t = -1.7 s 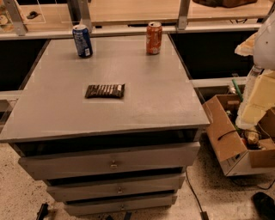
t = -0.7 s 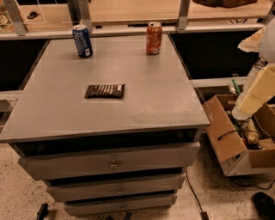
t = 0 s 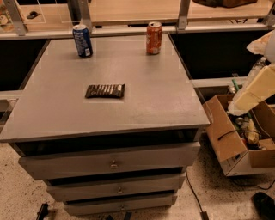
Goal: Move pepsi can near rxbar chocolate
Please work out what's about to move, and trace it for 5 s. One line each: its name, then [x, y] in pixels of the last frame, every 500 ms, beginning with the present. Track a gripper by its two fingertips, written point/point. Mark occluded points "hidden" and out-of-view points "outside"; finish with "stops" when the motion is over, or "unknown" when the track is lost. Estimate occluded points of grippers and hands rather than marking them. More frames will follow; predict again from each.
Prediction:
robot gripper: [233, 111]/[248, 47] [214, 101]/[230, 59] [195, 92]/[211, 71] [187, 84]/[203, 70] [172, 79]/[189, 67] [159, 76]/[176, 63] [155, 76]/[174, 63] [157, 78]/[177, 63] [149, 75]/[170, 60] [133, 65]/[151, 52] [121, 60]/[137, 48]

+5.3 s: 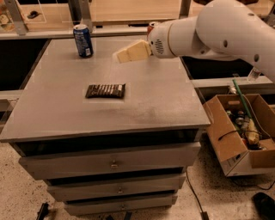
robot gripper: [115, 58]/[130, 46] [110, 55]/[125, 42] [105, 52]/[118, 37] [101, 50]/[112, 36] [96, 52]/[107, 37] [90, 53]/[101, 37] [82, 53]/[93, 35] [77, 52]/[88, 34] [73, 52]/[86, 34] [72, 52]/[84, 34] [72, 51]/[83, 33]

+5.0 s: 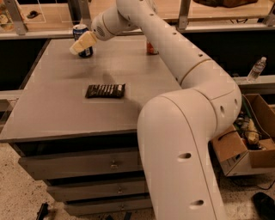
blue pepsi can: [82, 41] [82, 41] [82, 41] [82, 41] [82, 41] [79, 42] [80, 42] [86, 40] [94, 38] [102, 35] [112, 34]
robot gripper: [72, 51]/[83, 33] [71, 48]/[81, 30] [67, 46]/[79, 28] [66, 46]/[78, 28] [67, 46]/[78, 29] [73, 41]/[79, 32] [75, 39]/[80, 31] [81, 37]/[86, 29] [90, 35]/[95, 27] [99, 32]/[103, 24] [108, 31]/[112, 22]

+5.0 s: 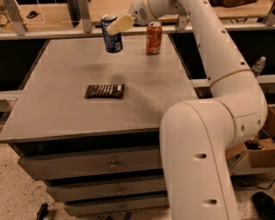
blue pepsi can: [112, 34] [120, 30] [127, 26] [122, 54] [120, 67] [119, 71] [119, 71] [120, 70] [128, 64] [134, 58] [131, 58]
robot gripper: [108, 31]/[112, 22] [117, 27]/[121, 18] [124, 23]/[128, 13] [118, 52]/[123, 41] [115, 65]/[121, 55] [114, 71]/[120, 60] [114, 72]/[120, 60] [117, 72]/[124, 60] [117, 77]/[129, 62] [118, 82]/[134, 63] [121, 78]/[137, 61]

